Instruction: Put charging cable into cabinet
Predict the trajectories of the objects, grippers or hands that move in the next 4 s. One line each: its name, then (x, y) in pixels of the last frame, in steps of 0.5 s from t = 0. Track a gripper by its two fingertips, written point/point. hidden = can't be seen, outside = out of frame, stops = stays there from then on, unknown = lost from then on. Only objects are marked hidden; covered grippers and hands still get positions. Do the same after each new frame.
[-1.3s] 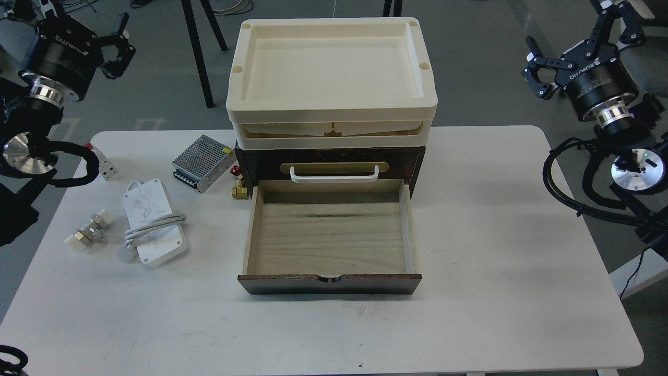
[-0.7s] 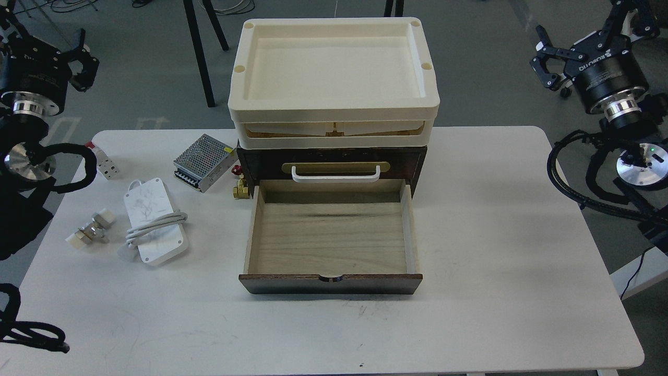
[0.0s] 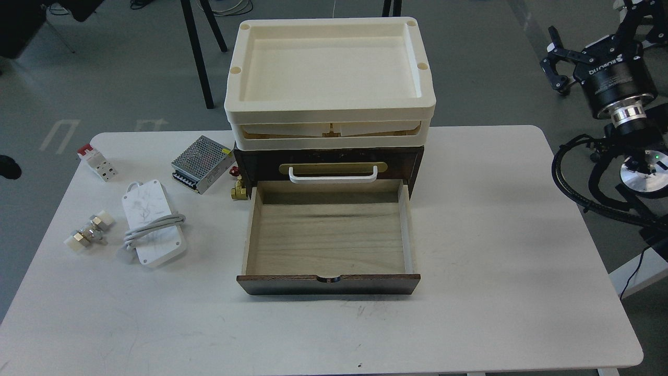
white power strip with coiled cable: (153, 222) (153, 223) (153, 223) (150, 223) (217, 231) (289, 240) (308, 234) (305, 224) (305, 219)
robot's left gripper: outside (138, 212)/(105, 186) (157, 236)/(136, 219) (149, 232)/(149, 232) (135, 192)/(135, 192) (271, 233)/(271, 233) (305, 228)/(305, 228) (296, 217)/(296, 217) (305, 215)/(296, 213)
robot's right gripper: outside/(560, 29) (625, 7)/(561, 42) (626, 14)/(563, 48) (627, 20)/(564, 53) (629, 28)/(568, 60) (631, 34)/(571, 66) (630, 44)/(571, 76) stops

